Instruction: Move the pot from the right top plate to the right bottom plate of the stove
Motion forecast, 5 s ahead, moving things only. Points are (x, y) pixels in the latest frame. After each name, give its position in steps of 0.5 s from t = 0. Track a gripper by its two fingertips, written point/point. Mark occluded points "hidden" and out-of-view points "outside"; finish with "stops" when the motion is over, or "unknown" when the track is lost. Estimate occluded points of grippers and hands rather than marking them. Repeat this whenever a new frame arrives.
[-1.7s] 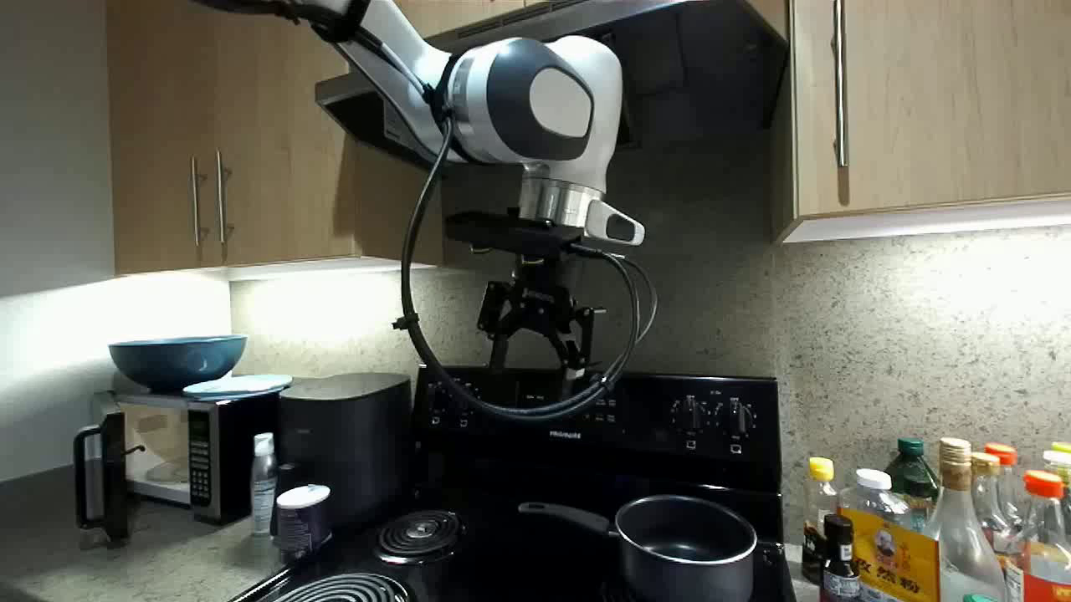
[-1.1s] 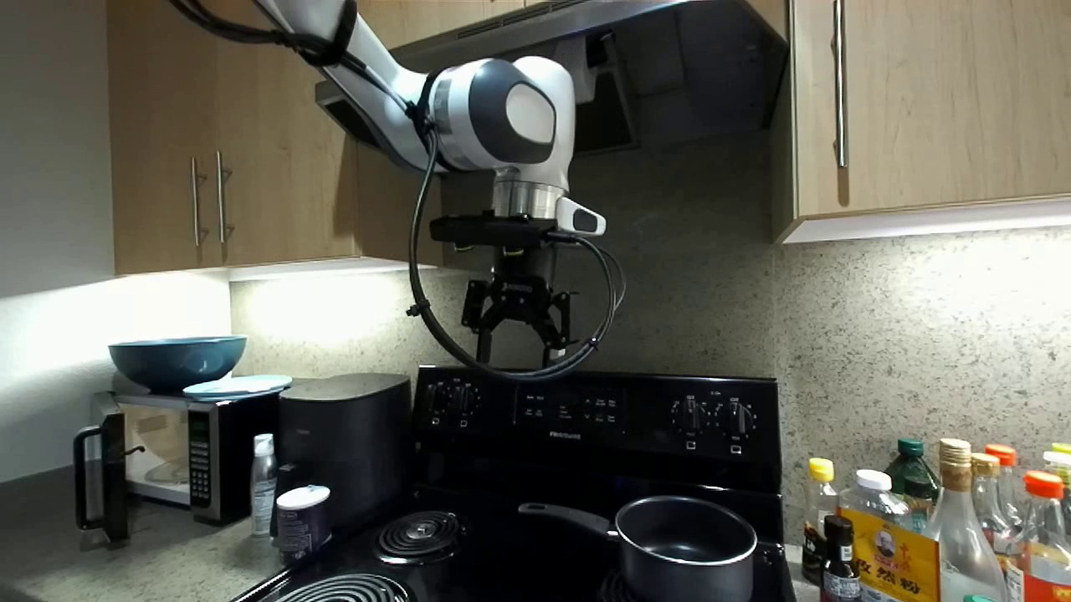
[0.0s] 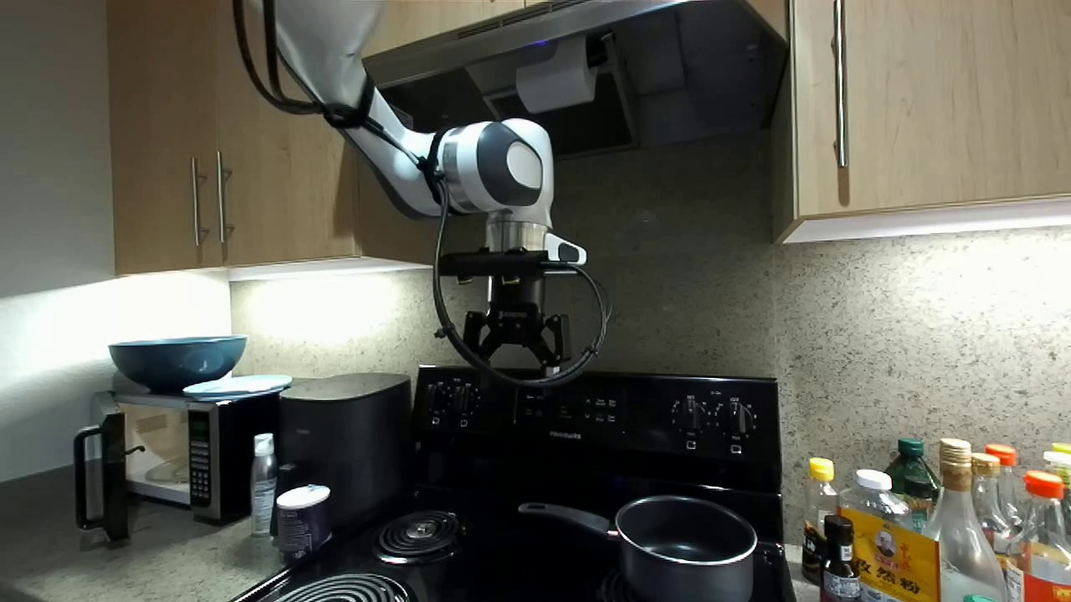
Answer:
gripper: (544, 395)/(487, 389) (557, 429)/(503, 422) (569, 443)/(515, 435) (571, 455)/(518, 444) (578, 507)/(526, 493) (581, 513)/(530, 499) (564, 525)/(514, 510) (560, 527)/(512, 511) (559, 510)/(521, 486) (556, 510)/(519, 485) (525, 499)/(491, 470)

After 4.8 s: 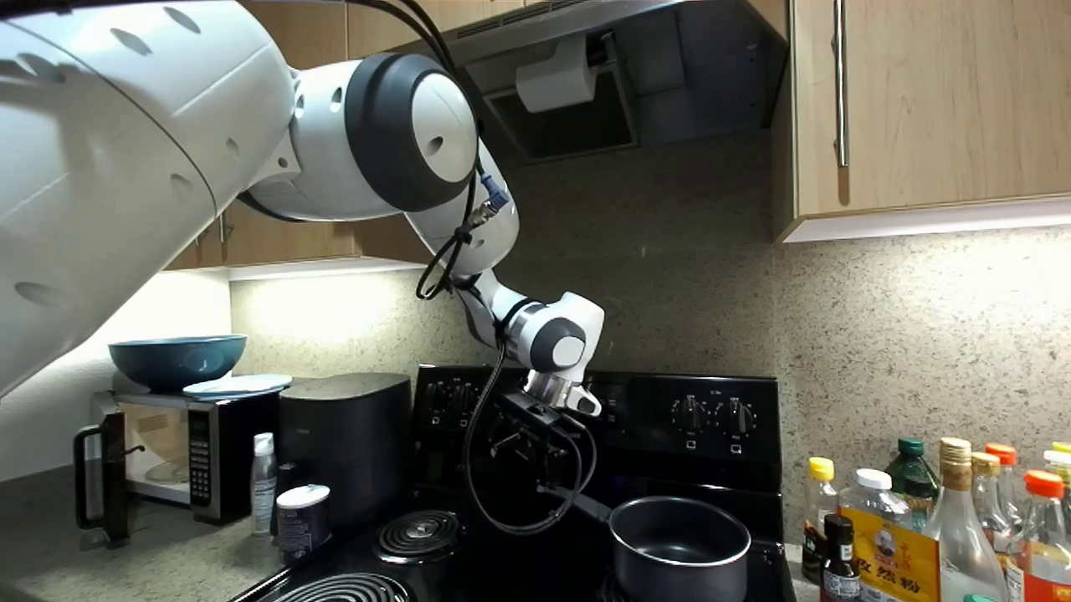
gripper: (530, 501)/(495, 473) (528, 499)/(493, 471) (547, 466)/(512, 441) (550, 474)/(512, 451) (573, 479)/(529, 461) (581, 492)/(531, 480) (583, 494)/(533, 484) (593, 492)/(541, 488) (592, 499)/(541, 497) (588, 503)/(537, 504) (581, 488)/(532, 490)

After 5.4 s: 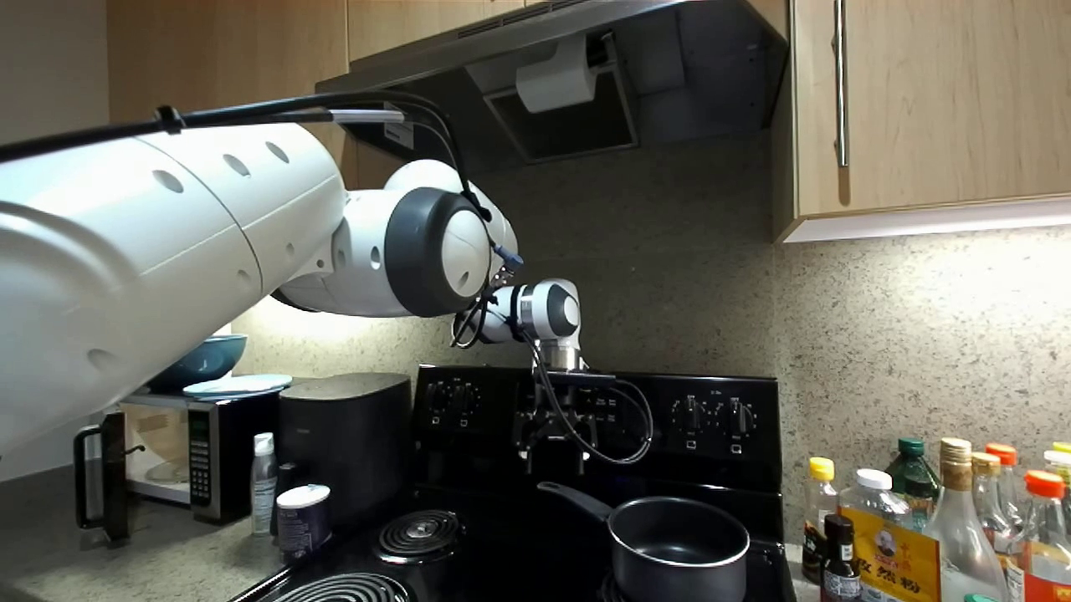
gripper: (580, 475)/(532, 475) (581, 485)/(532, 484) (586, 493)/(537, 492) (597, 501)/(548, 501) (599, 505)/(550, 504) (599, 509)/(550, 508) (594, 513)/(558, 512) (589, 512)/(563, 511) (597, 503)/(550, 502) (583, 500)/(536, 501) (583, 506)/(534, 505)

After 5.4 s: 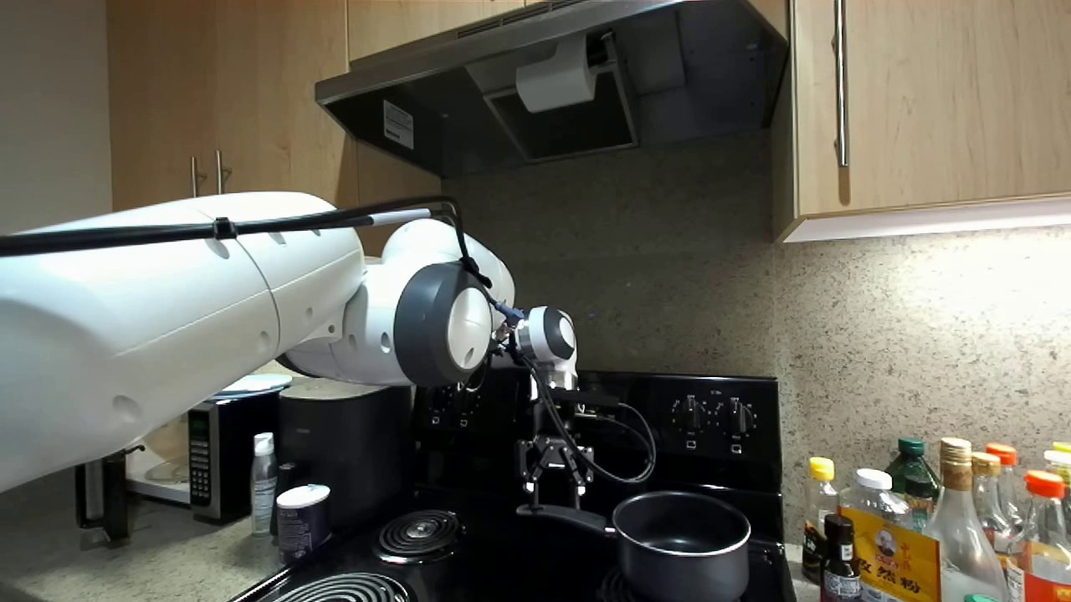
dark saucepan with handle: (673, 543) (669, 551) (611, 565) (605, 565) (602, 565) (602, 565) (600, 565) (582, 563) (554, 569) (541, 585) (589, 592)
gripper: (576, 511)/(537, 509) (561, 513)/(544, 512) (556, 493)/(551, 493) (568, 490)/(539, 487) (584, 504)/(537, 499) (587, 512)/(539, 506) (570, 515)/(543, 511) (561, 511)/(545, 509) (554, 502)/(538, 500) (553, 528)/(535, 525) (581, 544)/(562, 541)

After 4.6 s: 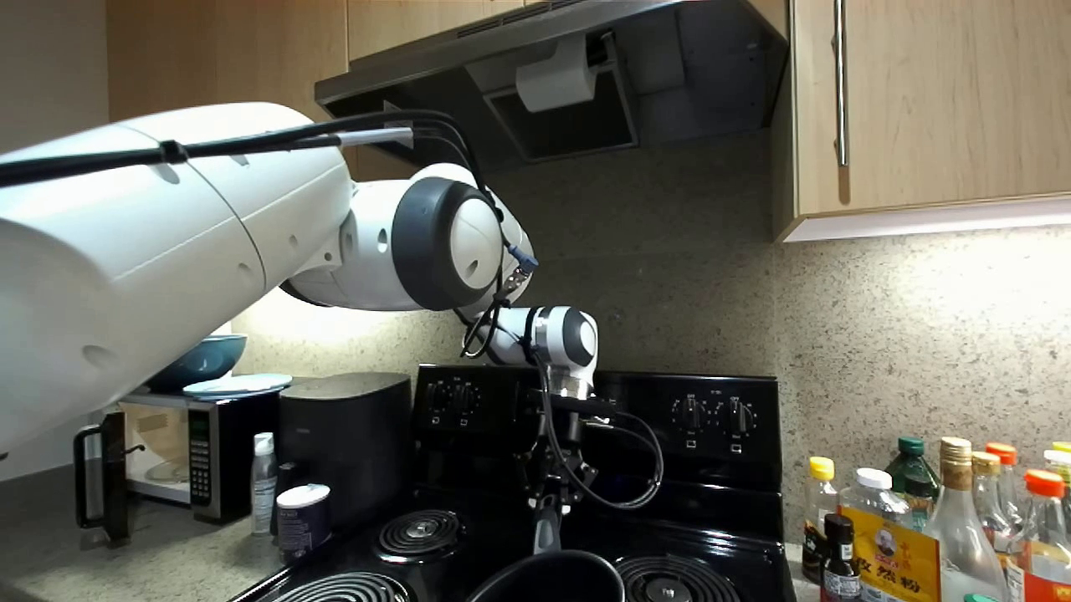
dark saucepan with handle: (542, 589) (601, 592) (612, 592) (592, 583) (591, 586) (572, 595) (546, 589) (532, 590) (550, 592) (592, 596) (619, 599)
gripper: (557, 532)/(538, 529) (585, 545)/(566, 543) (568, 548)/(550, 546) (533, 537)/(517, 536) (558, 532)/(541, 529) (570, 544)/(552, 540) (568, 533)/(549, 529) (558, 531)/(540, 526) (577, 537)/(558, 534) (605, 551)/(585, 549) (605, 552)/(585, 550)

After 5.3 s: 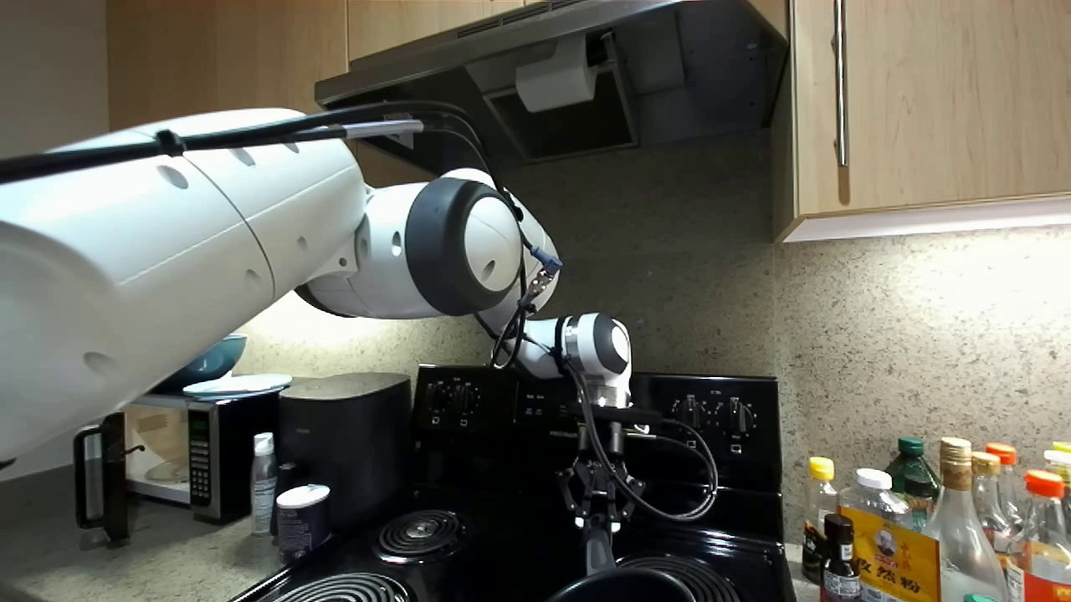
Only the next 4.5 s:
dark saucepan with handle: (621, 599) (630, 597) (635, 598) (640, 598) (647, 599) (663, 600) stops
gripper: (608, 552)/(588, 550) (613, 551)/(594, 548) (612, 551)/(593, 547) (611, 551)/(592, 547) (621, 555)/(602, 551) (637, 558)/(618, 552) (637, 557)/(618, 552) (637, 558)/(617, 552) (646, 558)/(615, 549) (662, 553)/(605, 538)

